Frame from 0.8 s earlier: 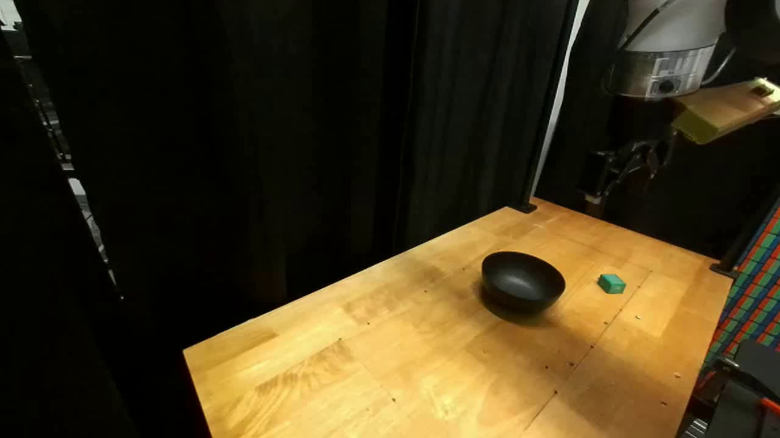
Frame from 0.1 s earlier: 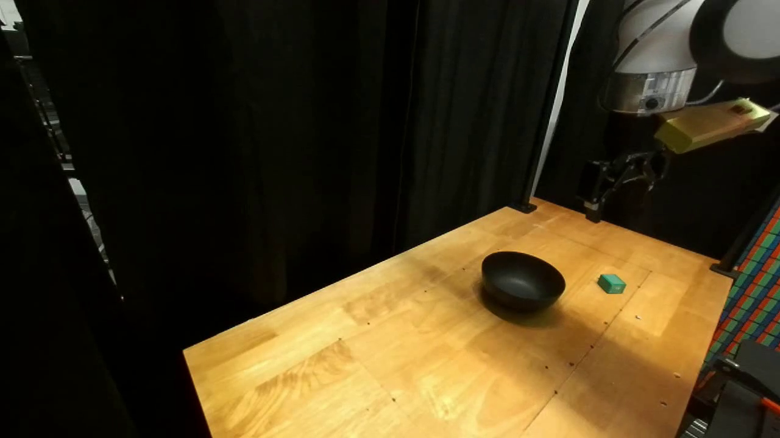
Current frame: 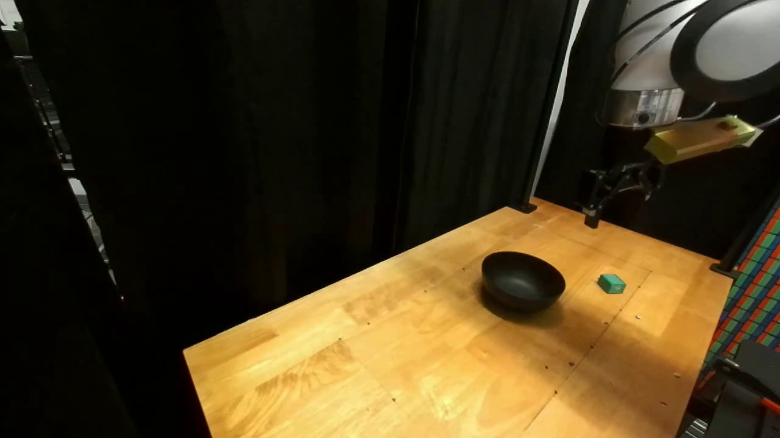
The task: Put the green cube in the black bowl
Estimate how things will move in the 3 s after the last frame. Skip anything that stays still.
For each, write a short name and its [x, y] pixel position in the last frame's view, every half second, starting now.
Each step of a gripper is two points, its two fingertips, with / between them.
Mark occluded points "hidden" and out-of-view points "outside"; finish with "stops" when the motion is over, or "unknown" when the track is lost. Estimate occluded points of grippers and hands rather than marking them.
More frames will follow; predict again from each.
green cube: [612, 283] [612, 283] [612, 283] [612, 283] [611, 272] [598, 258] [569, 243]
gripper: [633, 213]/[593, 226] [630, 248]/[592, 255] [634, 268]/[594, 271] [629, 279]/[593, 280] [623, 283]/[605, 283] [610, 251]/[591, 249] [567, 254]/[548, 250]

